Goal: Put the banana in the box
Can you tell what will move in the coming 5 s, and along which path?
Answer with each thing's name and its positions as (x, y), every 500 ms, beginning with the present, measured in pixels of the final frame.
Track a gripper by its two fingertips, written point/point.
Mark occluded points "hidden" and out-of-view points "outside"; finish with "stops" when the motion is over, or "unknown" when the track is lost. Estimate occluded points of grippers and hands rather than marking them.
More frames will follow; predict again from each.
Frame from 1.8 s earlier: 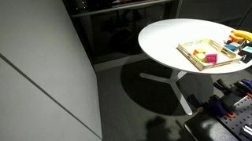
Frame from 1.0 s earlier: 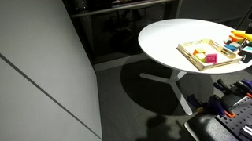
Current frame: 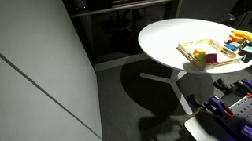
gripper: (250, 26)/(231, 26) (244, 24)/(226, 24) (241, 22)/(226, 24) (244, 20)/(231, 23) (246, 18)/(232, 22) (245, 20)/(232, 24) (244, 24)/(230, 28) (245, 27)/(231, 31) (250, 29)/(236, 33) outside/(240, 35) outside/(243, 36)

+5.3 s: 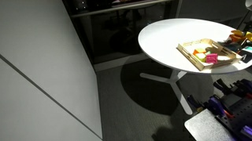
yellow banana: (244, 34) (244, 34) (244, 34) (243, 34) (240, 33) (234, 28) (221, 27) (209, 30) (201, 35) (196, 42) (197, 48)
gripper: outside/(244, 36) outside/(244, 38) outside/(245, 40) outside/(248, 41) outside/(249, 40) (246, 32)/(241, 34) (231, 31)/(226, 32) (219, 33)/(215, 35) (208, 37)/(205, 39) (207, 42)/(205, 44) (208, 41)/(206, 45)

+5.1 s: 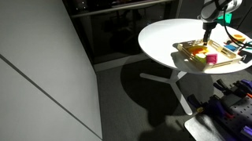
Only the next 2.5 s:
gripper: (208, 40)/(206, 45) (209, 37)/(204, 42) (213, 35)/(203, 39) (223, 34)/(209, 38) (231, 30)/(216, 35) (230, 24)/(215, 28)

